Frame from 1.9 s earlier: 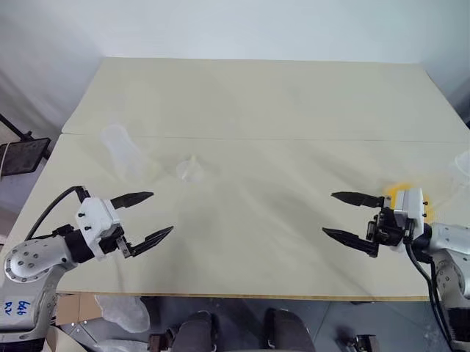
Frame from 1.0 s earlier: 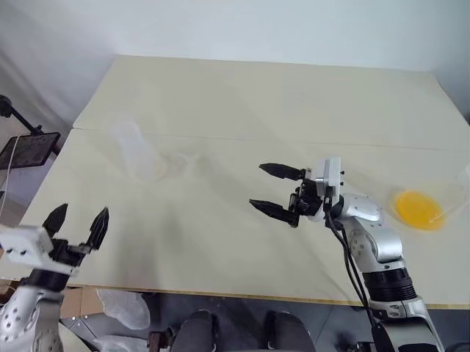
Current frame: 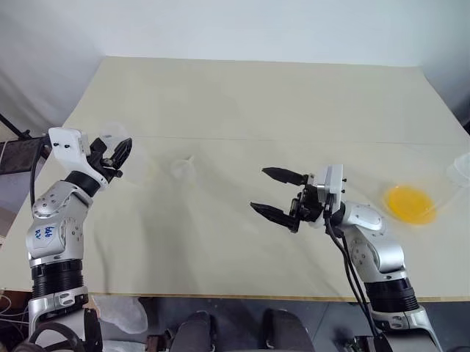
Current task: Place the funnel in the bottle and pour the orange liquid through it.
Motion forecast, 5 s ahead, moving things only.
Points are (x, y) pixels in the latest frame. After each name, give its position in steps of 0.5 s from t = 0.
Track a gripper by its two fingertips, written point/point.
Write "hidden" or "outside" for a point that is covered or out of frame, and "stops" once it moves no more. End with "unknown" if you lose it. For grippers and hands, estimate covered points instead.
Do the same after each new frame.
translucent plastic conical flask: (126, 154) (199, 165) (273, 175) (264, 171) (256, 163) (249, 162) (254, 162) (253, 162) (253, 162) (278, 180) (283, 183)
left gripper: (101, 139)/(131, 139) (188, 145)/(210, 157) (276, 151)/(289, 176) (265, 146)/(275, 179) (243, 141)/(252, 175) (190, 130)/(207, 162) (208, 137)/(224, 169) (245, 136)/(259, 165) (256, 133)/(269, 153) (287, 151)/(298, 174) (292, 153)/(302, 188)
right gripper: (261, 169)/(250, 204) (314, 175)/(293, 205) (367, 180)/(337, 206) (347, 178)/(319, 205) (323, 168)/(301, 197) (312, 166)/(292, 198) (302, 164)/(286, 196) (324, 175)/(303, 203) (336, 183)/(311, 208) (339, 186)/(313, 211) (341, 186)/(314, 211)

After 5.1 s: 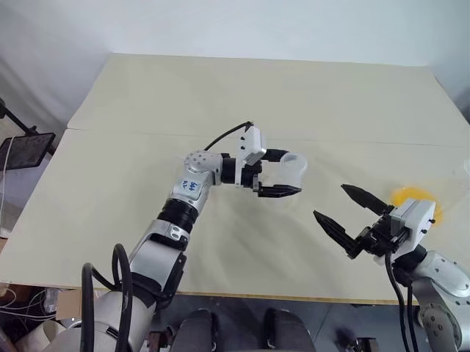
small clear funnel: (184, 166) hidden (185, 165) (187, 164) (185, 166) (185, 166) (193, 154) (202, 140) (230, 138) (276, 131) (292, 144)
left gripper: (292, 153)/(302, 190) (267, 131)/(277, 163) (190, 154)/(210, 178) (112, 200)/(144, 212) (178, 162)/(203, 172) (185, 159)/(202, 166) (192, 151)/(201, 155) (198, 141)/(202, 144) (227, 139)/(228, 144) (271, 137)/(270, 141) (289, 148)/(285, 154)
right gripper: (341, 186)/(314, 211) (339, 179)/(311, 205) (316, 169)/(296, 201) (289, 161)/(278, 197) (298, 162)/(284, 197) (306, 165)/(289, 199) (319, 171)/(298, 202) (335, 177)/(310, 206) (355, 184)/(325, 210) (385, 196)/(348, 217) (387, 199)/(348, 219)

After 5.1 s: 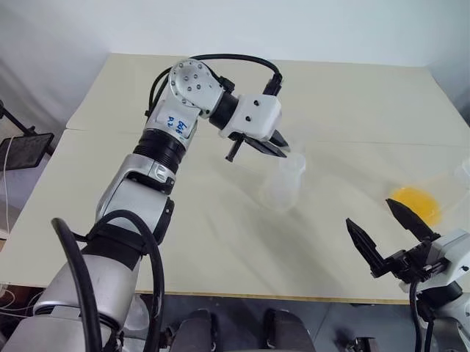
small clear funnel: (293, 148) (292, 156) (297, 157) (290, 156) stops
large clear plastic bottle: (439, 191) (435, 188) (440, 191) (433, 187) (437, 189) (437, 189) (437, 189) (437, 188) (428, 176) (382, 136) (356, 121)
left gripper: (291, 150)/(287, 157) (289, 120)/(278, 163) (225, 147)/(231, 181) (237, 148)/(241, 182) (237, 143)/(242, 178) (236, 142)/(241, 178) (238, 142)/(244, 179) (239, 142)/(245, 178) (237, 141)/(245, 176) (230, 141)/(241, 175) (225, 150)/(238, 181)
right gripper: (386, 199)/(347, 219) (380, 193)/(342, 213) (469, 216)/(435, 228) (469, 216)/(466, 225) (469, 171)/(458, 171) (469, 161)/(455, 162) (469, 160)/(447, 162) (469, 156)/(440, 157) (459, 146)/(432, 147) (401, 108)/(364, 116) (335, 99)/(316, 134)

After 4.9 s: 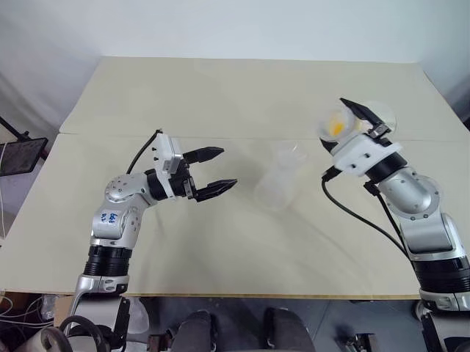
large clear plastic bottle: (358, 122) (348, 113) (354, 106) (360, 100) (361, 95) (363, 92) (363, 90) (364, 87) stops
left gripper: (224, 150)/(237, 180) (229, 153)/(243, 184) (232, 153)/(245, 184) (234, 153)/(248, 183) (234, 152)/(248, 183) (235, 152)/(249, 183) (234, 151)/(248, 182) (234, 150)/(248, 182) stops
right gripper: (340, 98)/(318, 133) (316, 103)/(306, 139) (315, 101)/(311, 138) (314, 100)/(315, 138) (312, 98)/(314, 136) (314, 95)/(316, 133) (314, 96)/(318, 134) (313, 95)/(319, 132) (314, 92)/(320, 130) stops

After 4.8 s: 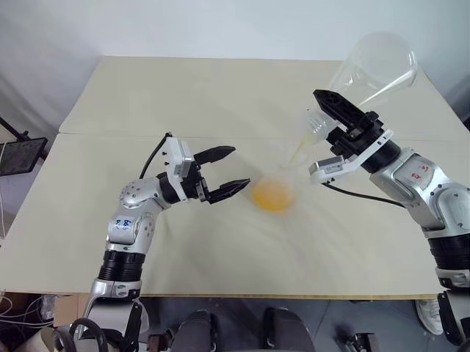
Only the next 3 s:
large clear plastic bottle: (366, 80) (361, 90) (394, 102) (411, 152) (401, 159) (391, 166) (389, 175)
left gripper: (236, 148)/(250, 180) (236, 147)/(250, 179) (235, 147)/(250, 179) (237, 147)/(251, 179) (227, 148)/(241, 180) (217, 150)/(231, 181) (197, 156)/(211, 188)
right gripper: (314, 91)/(320, 128) (319, 88)/(314, 126) (402, 77)/(360, 95) (446, 117)/(412, 120) (441, 105)/(406, 115) (435, 93)/(400, 111) (386, 124)/(358, 158)

